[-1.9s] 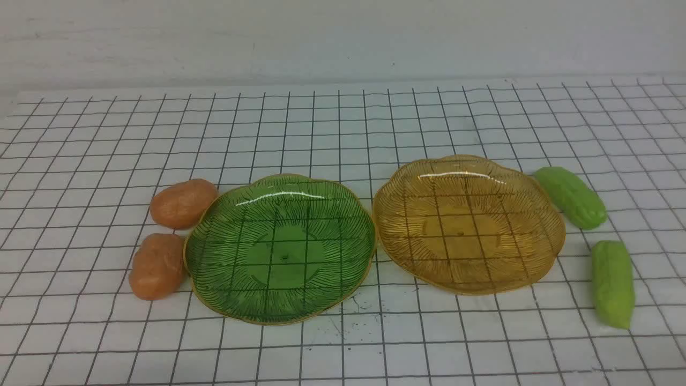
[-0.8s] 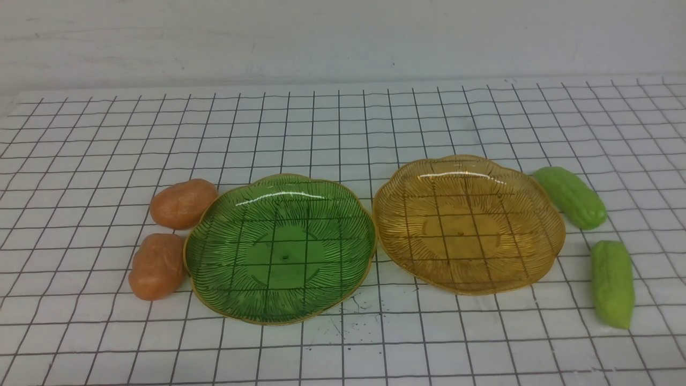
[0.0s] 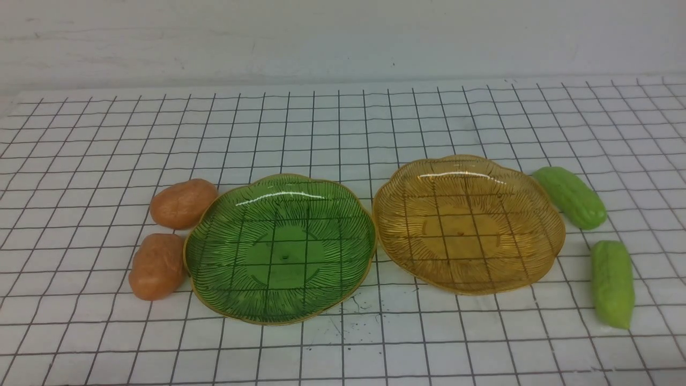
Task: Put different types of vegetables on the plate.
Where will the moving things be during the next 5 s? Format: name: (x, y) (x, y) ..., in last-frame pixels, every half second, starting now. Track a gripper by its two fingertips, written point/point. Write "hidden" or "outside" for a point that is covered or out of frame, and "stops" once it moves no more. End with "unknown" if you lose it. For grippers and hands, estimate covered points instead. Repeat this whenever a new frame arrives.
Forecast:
green cucumber: (613, 283) (613, 283) (613, 283) (614, 283) (619, 280) (633, 276) (497, 197) (445, 236) (437, 222) (435, 219) (434, 217)
green cucumber: (570, 197) (570, 197) (570, 197) (570, 197) (570, 197) (570, 197) (570, 197) (570, 197) (570, 197) (572, 195) (591, 165)
robot's left gripper: outside (96, 373)/(96, 373) outside outside outside outside outside outside outside outside (134, 368)/(149, 367)
robot's right gripper: outside outside outside (649, 260)/(669, 262) (600, 290)/(653, 292) (620, 298)/(656, 297) (489, 220)/(517, 215) (450, 247)/(494, 231) (566, 171)/(621, 158) (575, 222)/(624, 216) (600, 205)/(632, 199)

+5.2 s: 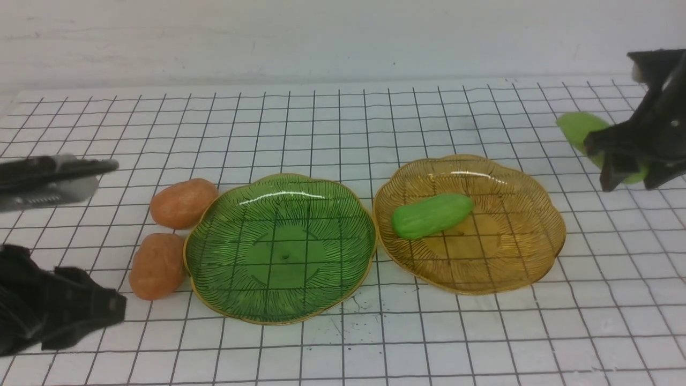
brown potato: (159, 266) (159, 266) (159, 266) (159, 266) (159, 262) (163, 238) (175, 193) (247, 229) (285, 254) (277, 236) (272, 226)
green cucumber: (602, 147) (545, 191) (488, 235) (465, 253) stops
robot's left gripper: (99, 312)/(121, 311) (82, 296)/(130, 292) (96, 278)/(143, 272) (112, 281)/(156, 278) (129, 281)/(169, 282) (136, 290)/(169, 291) (109, 231)/(147, 236) (219, 267)/(263, 273) (150, 164)/(205, 177) (157, 178)/(204, 188) (158, 184)/(198, 197)
robot's right gripper: (609, 186)/(644, 183) (496, 253)/(526, 250) (494, 256)/(550, 244) (526, 339)/(577, 321) (565, 351)/(615, 329) stops

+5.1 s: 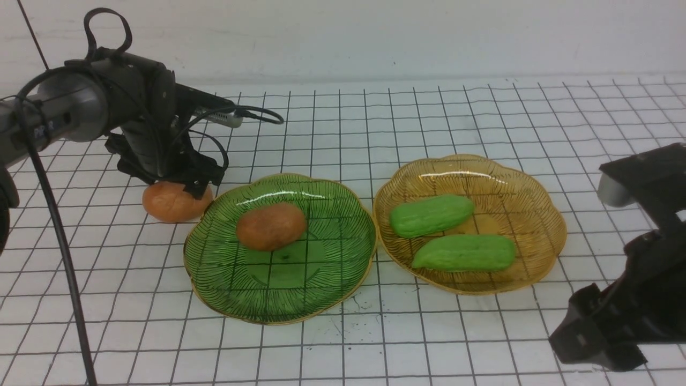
brown potato: (177, 199) (164, 206) (159, 210) (164, 210) (166, 210) (171, 189) (213, 201) (283, 246) (297, 258) (297, 262) (295, 255)
robot's left gripper: (159, 185)/(198, 198) (162, 188)/(196, 199) (150, 155)/(153, 155) (138, 164)/(154, 167) (132, 202)/(184, 194) (134, 209)/(175, 206) (236, 219)/(278, 223) (264, 238)/(312, 245) (268, 211)/(316, 219) (279, 196)/(298, 201) (249, 116)/(249, 116)
robot's right gripper: (563, 347)/(612, 322) (560, 343)/(609, 319) (560, 343)/(609, 319) (559, 344)/(608, 320) (556, 342)/(604, 318) (552, 337)/(601, 314) (553, 343)/(594, 319) (630, 339)/(630, 339) outside outside outside

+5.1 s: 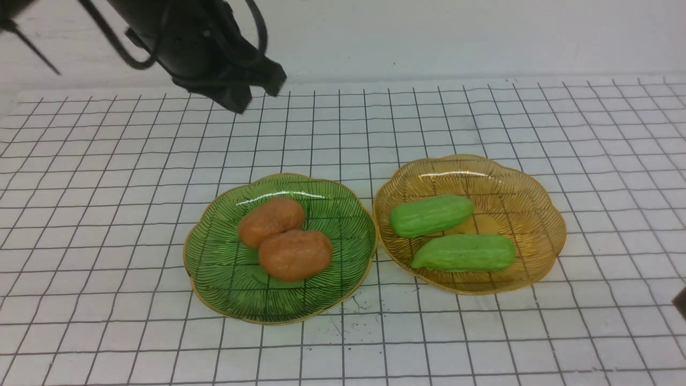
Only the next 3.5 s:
robot's left gripper: (237, 100)/(237, 100) (225, 85)/(225, 85) (184, 103)/(184, 103) (88, 351)/(88, 351) (31, 341)/(31, 341) (73, 374)/(73, 374) outside outside

